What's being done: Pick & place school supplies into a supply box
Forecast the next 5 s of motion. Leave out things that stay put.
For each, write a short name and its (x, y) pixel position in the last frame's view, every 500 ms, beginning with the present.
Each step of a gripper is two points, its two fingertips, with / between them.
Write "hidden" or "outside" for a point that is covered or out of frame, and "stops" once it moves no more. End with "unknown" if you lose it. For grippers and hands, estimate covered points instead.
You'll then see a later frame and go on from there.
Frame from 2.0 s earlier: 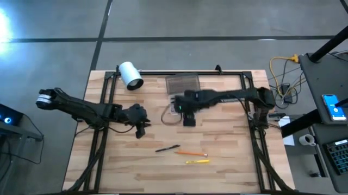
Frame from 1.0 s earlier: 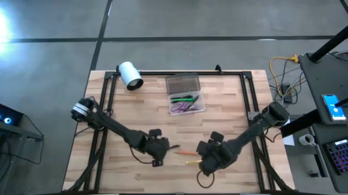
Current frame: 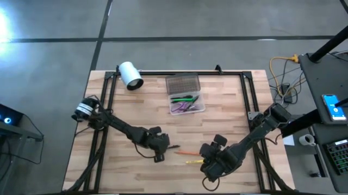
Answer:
black pen: (167, 148) (167, 146) (178, 135) (181, 99) (182, 101) stops
robot's left gripper: (165, 145)/(166, 150) (164, 145)/(164, 146) (175, 134)/(175, 134) (179, 102)/(180, 103) (182, 101)/(182, 103) (179, 103)/(179, 109) (163, 114)/(164, 119) (155, 116)/(157, 121) (157, 115)/(158, 120) (157, 115)/(158, 120) (157, 117)/(158, 122)
robot's right gripper: (204, 154)/(207, 148) (206, 153)/(209, 147) (210, 152)/(213, 147) (212, 152)/(216, 148) (208, 145)/(212, 141) (205, 156)/(207, 151) (196, 160)/(195, 154) (194, 158)/(195, 153) (194, 154)/(194, 151) (196, 147)/(196, 147) (197, 118)/(197, 118)

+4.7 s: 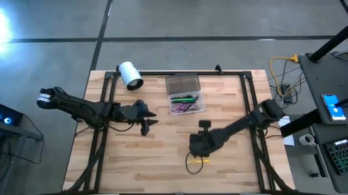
robot's left gripper: (157, 116)/(158, 121) (157, 118)/(158, 123) (156, 119)/(158, 125) (152, 115)/(155, 120) (151, 104)/(153, 109) stops
robot's right gripper: (199, 136)/(199, 136) (196, 107)/(196, 107) (196, 111)/(196, 111) (193, 117)/(193, 113) (183, 110)/(183, 107) (183, 113)/(183, 110) (183, 111)/(183, 108) (184, 109)/(184, 108) (182, 102)/(182, 101) (179, 100)/(179, 99) (179, 102)/(178, 97)

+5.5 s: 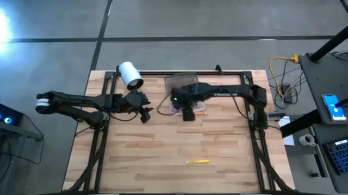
orange pencil: (191, 114) hidden hidden hidden hidden hidden hidden hidden (187, 99) stops
robot's right gripper: (184, 110)/(183, 104) (196, 123)/(196, 118) (199, 121)/(200, 116) (199, 117)/(199, 112) (198, 117)/(198, 112) (198, 120)/(198, 117) (199, 122)/(199, 121) (196, 121)/(196, 121) (192, 101)/(192, 101) stops

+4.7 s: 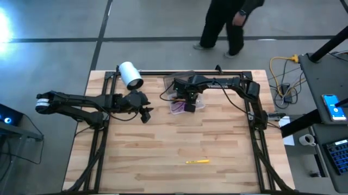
robot's left gripper: (151, 104)/(153, 108) (151, 104)/(153, 108) (151, 104)/(153, 109) (151, 105)/(154, 110) (151, 106)/(154, 111) (158, 111)/(159, 116) (177, 133)/(177, 139) (191, 154)/(191, 160) (197, 160)/(197, 167) (195, 159)/(195, 165) (193, 160)/(193, 160)
robot's right gripper: (190, 102)/(190, 101) (189, 103)/(190, 100) (201, 135)/(201, 131) (205, 162)/(205, 153) (199, 168)/(199, 160) (198, 163)/(198, 156) (201, 162)/(202, 154) (209, 164)/(211, 156) (216, 163)/(218, 155) (220, 165)/(223, 158) (222, 165)/(225, 158)

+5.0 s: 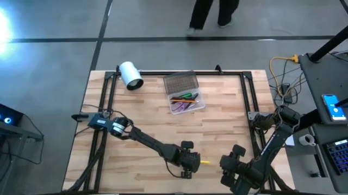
yellow marker: (197, 161) (192, 131) (188, 106) (186, 105) (184, 104) (184, 103) (184, 101) (184, 101) (184, 101) hidden hidden
clear plastic supply box with hinged lid: (184, 93) (184, 93) (184, 93) (184, 93) (184, 93) (184, 93) (184, 93) (184, 93) (184, 93) (184, 96) (185, 106)
robot's left gripper: (193, 160)/(193, 160) (189, 144)/(189, 144) (182, 104)/(182, 104) (180, 98)/(180, 98) (181, 103)/(181, 104) (180, 103)/(181, 107) (165, 112)/(167, 115) (154, 121)/(157, 124) (152, 120)/(154, 123) stops
robot's right gripper: (222, 165)/(225, 158) (225, 159)/(229, 153) (224, 156)/(229, 151) (215, 148)/(220, 143) (212, 147)/(217, 143) (212, 148)/(217, 144) (208, 136)/(212, 133) (188, 109)/(192, 106) (180, 107)/(180, 107) (174, 110)/(174, 110) (184, 126)/(185, 126)

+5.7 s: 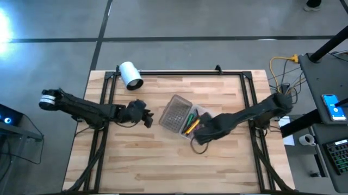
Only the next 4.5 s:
black pen: (191, 123) (191, 123) (191, 123) (197, 125) (198, 127) hidden hidden hidden hidden hidden
orange pencil: (194, 125) (194, 124) (194, 124) (199, 125) (201, 127) hidden hidden hidden hidden hidden
yellow marker: (194, 126) (194, 125) (194, 125) (199, 127) (201, 129) hidden hidden hidden hidden hidden
clear plastic supply box with hinged lid: (186, 119) (186, 119) (186, 119) (192, 120) (195, 122) (192, 122) (189, 122) (188, 122) (190, 121) (185, 122)
green marker: (189, 122) (189, 122) (189, 122) (194, 124) (196, 126) hidden hidden hidden hidden hidden
purple scissors: (197, 129) (197, 129) (197, 129) (202, 130) (204, 131) hidden hidden hidden hidden hidden
robot's left gripper: (151, 111)/(154, 113) (157, 109)/(157, 109) (164, 111)/(164, 112) (174, 107)/(174, 107) (181, 113)/(181, 113) (184, 116)/(185, 116) (184, 120)/(184, 120) (183, 120)/(183, 120) (190, 124)/(190, 125) (184, 125)/(184, 125)
robot's right gripper: (207, 129)/(207, 129) (220, 138)/(220, 138) (218, 138)/(218, 138) (215, 136)/(215, 136) (214, 135)/(214, 135) (202, 130)/(202, 130) (202, 127)/(202, 127) (205, 133)/(206, 133) (202, 131)/(202, 131) (197, 130)/(197, 130)

